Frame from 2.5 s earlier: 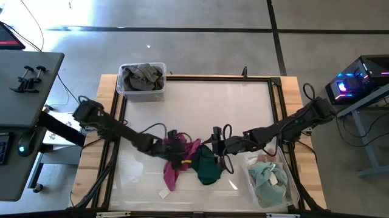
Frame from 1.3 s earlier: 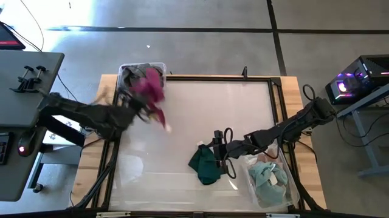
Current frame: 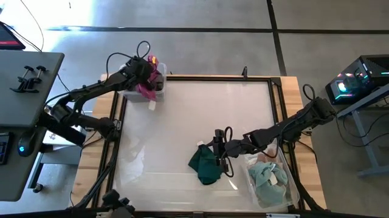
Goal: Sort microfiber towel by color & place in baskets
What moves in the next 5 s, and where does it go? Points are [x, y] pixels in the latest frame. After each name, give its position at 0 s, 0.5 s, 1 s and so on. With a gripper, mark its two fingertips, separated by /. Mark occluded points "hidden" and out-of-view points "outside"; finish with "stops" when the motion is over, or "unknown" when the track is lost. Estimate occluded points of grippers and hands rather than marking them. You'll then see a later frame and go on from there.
dark green microfiber towel: [207, 165] [207, 165] [207, 165] [207, 165] [207, 165] [207, 165] [206, 159] [204, 150] [196, 134] [172, 90] [140, 74]
robot's left gripper: [147, 71]/[147, 71] [150, 79]/[151, 80] [146, 69]/[150, 74] [160, 77]/[163, 83] [192, 128]/[193, 134] [206, 147]/[204, 155] [198, 145]/[197, 151] [192, 141]/[192, 142] [197, 141]/[197, 141] [160, 85]/[160, 85] [139, 68]/[139, 68]
robot's right gripper: [206, 159]/[205, 147] [206, 159]/[205, 147] [206, 159]/[205, 147] [205, 157]/[204, 146] [214, 148]/[216, 137] [219, 146]/[222, 135] stops

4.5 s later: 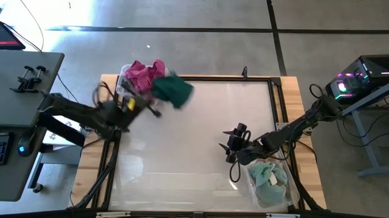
dark green microfiber towel: [172, 90] [140, 74] [152, 79] stops
robot's left gripper: [160, 85]/[160, 85] [139, 68]/[139, 68] [152, 79]/[152, 79] [155, 80]/[157, 82] [150, 74]/[154, 78] [152, 78]/[155, 82] [156, 84]/[159, 88] [157, 85]/[159, 89] [157, 86]/[160, 90] [161, 91]/[163, 95] [160, 102]/[162, 107]
robot's right gripper: [219, 143]/[223, 133] [219, 144]/[222, 133] [219, 144]/[222, 133] [218, 144]/[222, 133] [218, 145]/[221, 134] [218, 142]/[219, 133] [240, 118]/[240, 112] [253, 128]/[251, 122] [252, 133]/[249, 127] [249, 132]/[247, 125] [247, 136]/[245, 129]

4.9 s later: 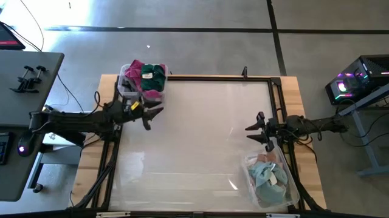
robot's left gripper: [162, 102]/[164, 107] [154, 108]/[155, 112] [155, 119]/[155, 123] [156, 132]/[156, 132] stops
robot's right gripper: [247, 136]/[245, 130] [246, 134]/[245, 128] [246, 134]/[245, 128] [246, 134]/[245, 128] [246, 134]/[245, 128] [246, 130]/[245, 125] [245, 123]/[245, 122] [247, 121]/[247, 121] [247, 130]/[247, 130] [246, 134]/[246, 134] [246, 134]/[246, 134]

